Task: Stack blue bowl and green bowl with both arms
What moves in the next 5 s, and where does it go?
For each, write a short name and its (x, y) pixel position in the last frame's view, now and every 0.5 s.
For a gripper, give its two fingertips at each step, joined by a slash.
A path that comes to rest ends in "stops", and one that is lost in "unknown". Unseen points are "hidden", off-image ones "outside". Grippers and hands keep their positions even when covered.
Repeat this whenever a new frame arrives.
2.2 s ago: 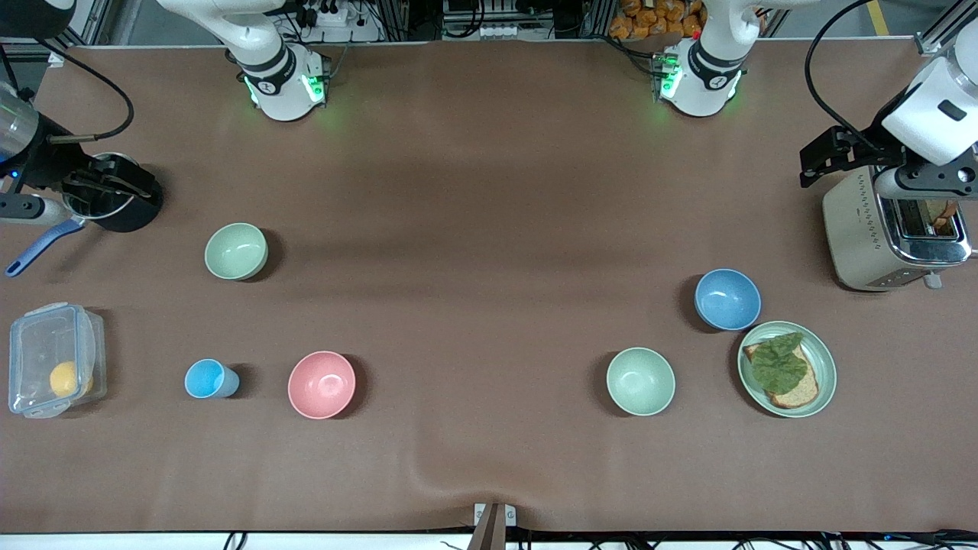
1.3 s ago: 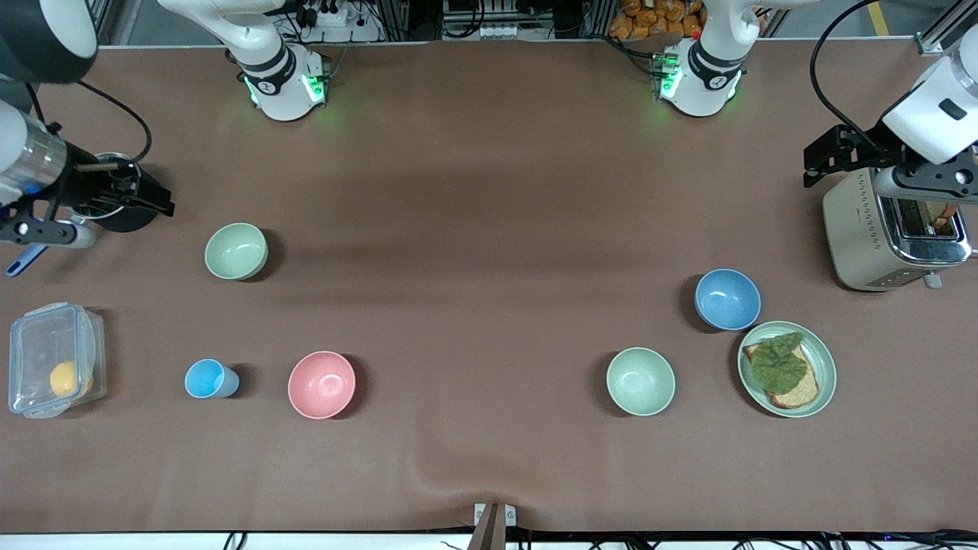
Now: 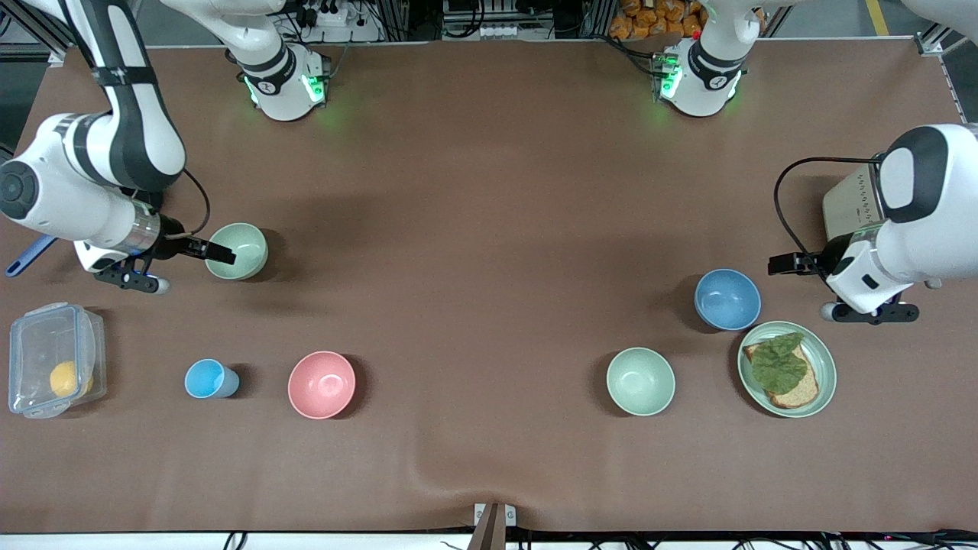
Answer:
green bowl: (235, 251) (235, 251) (236, 251) (243, 249) (274, 238) (342, 225) (419, 222) (466, 223) hidden hidden (491, 217)
blue bowl: (727, 299) (727, 299) (727, 299) (727, 299) (727, 299) (727, 299) (723, 302) (725, 313) (743, 301) (740, 288) (680, 279)
robot's left gripper: (773, 270)/(820, 269) (770, 261)/(813, 257) (770, 262)/(810, 256) (759, 288)/(799, 282) (727, 306)/(765, 298) (727, 305)/(764, 297) (733, 305)/(751, 301) (753, 312)/(755, 311) (774, 306)/(777, 305) (771, 279)/(774, 278) (705, 274)/(707, 273)
robot's right gripper: (192, 250)/(230, 259) (216, 262)/(251, 271) (242, 261)/(272, 268) (268, 258)/(275, 260) (295, 248)/(296, 249) (363, 239)/(364, 240) (444, 238)/(445, 239) (490, 238)/(491, 239) (509, 237)/(510, 238) (503, 229)/(518, 247) (482, 216)/(503, 252)

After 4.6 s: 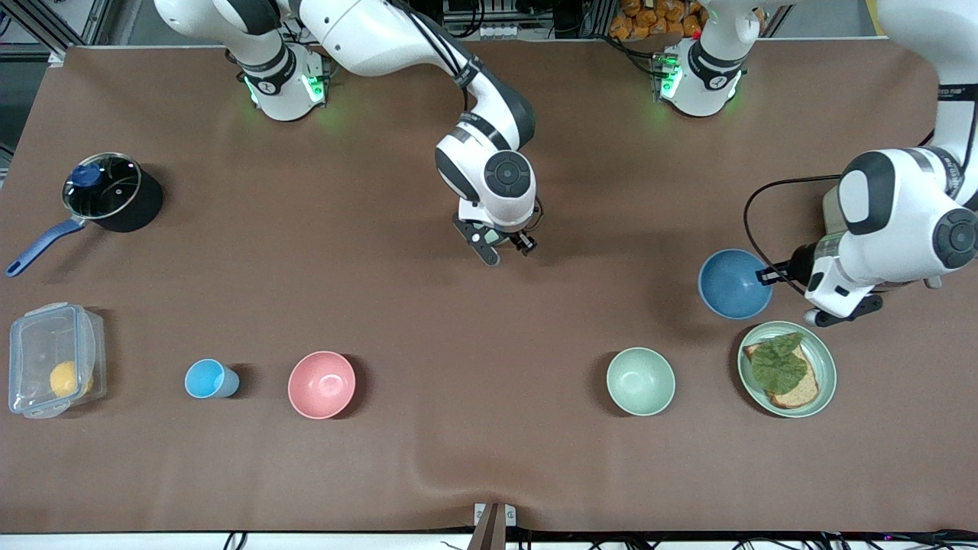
blue bowl: (735, 284) (659, 277) (595, 252) (539, 229) (513, 215) (501, 209) (492, 215) stops
robot's left gripper: (759, 276)/(761, 275) (683, 268)/(685, 267) (620, 242)/(622, 241) (564, 218)/(567, 217) (539, 205)/(541, 204) (527, 198)/(529, 197) (517, 203)/(519, 202) (508, 202)/(514, 199) (521, 223)/(550, 201) (601, 256)/(640, 229) (727, 242)/(783, 226)
robot's right gripper: (499, 222)/(519, 246) (466, 223)/(486, 261) (418, 243)/(430, 279) (437, 227)/(444, 261) (451, 215)/(457, 249) (452, 214)/(458, 247) (451, 214)/(457, 247) (450, 214)/(457, 247) (449, 215)/(456, 248) (422, 235)/(430, 268) (383, 243)/(393, 277)

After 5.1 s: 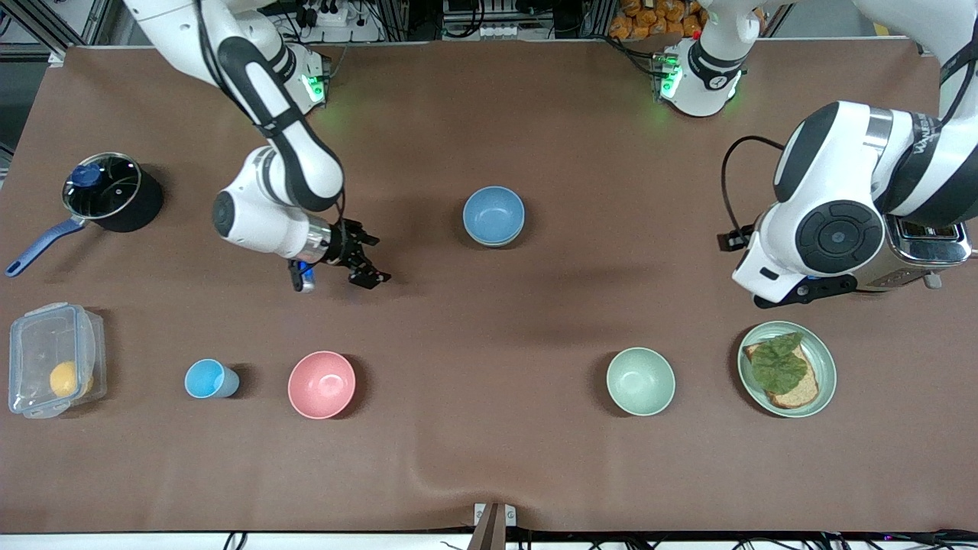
robot's left gripper: (738, 235)/(795, 221) (768, 174)/(831, 165) (796, 128)/(860, 113) (796, 187)/(855, 172) (801, 197)/(861, 183) (802, 186)/(862, 174) (806, 170)/(868, 163) (824, 180)/(888, 178) (817, 180)/(881, 179) (814, 175)/(880, 175) (827, 168)/(893, 168)
robot's right gripper: (375, 243)/(386, 277) (307, 233)/(325, 267) (233, 211)/(263, 245) (157, 179)/(199, 217) (102, 133)/(148, 170) (70, 123)/(125, 151) (70, 131)/(125, 158) (69, 137)/(131, 151) (67, 140)/(131, 149) stops

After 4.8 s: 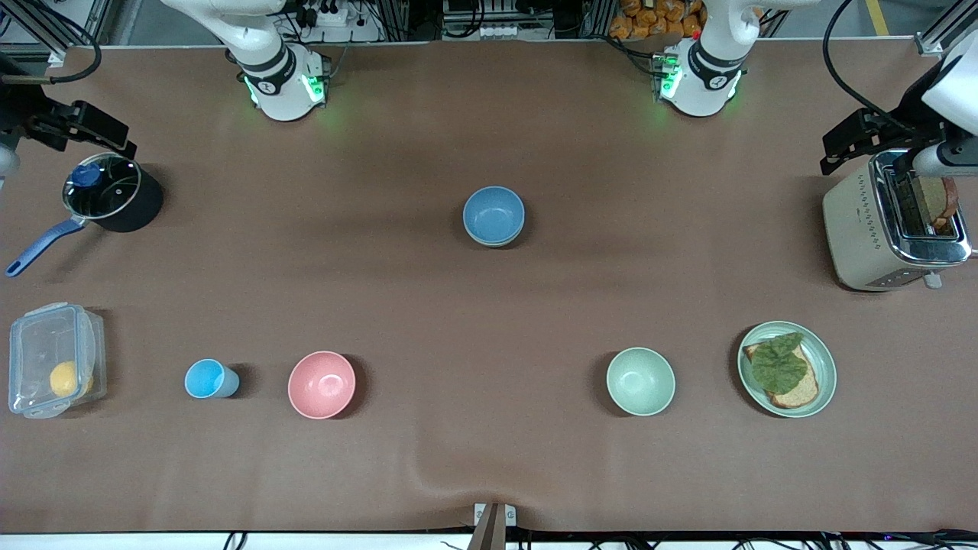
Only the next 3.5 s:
robot's left gripper: (825, 171)/(891, 170) (835, 168)/(900, 166) (820, 179)/(883, 178) (812, 178)/(876, 178) stops
robot's right gripper: (69, 146)/(132, 153) (73, 148)/(135, 155) (73, 148)/(136, 156) (73, 149)/(136, 156) (84, 158)/(146, 165) (85, 159)/(146, 166) (88, 165)/(149, 172) (90, 168)/(151, 175)

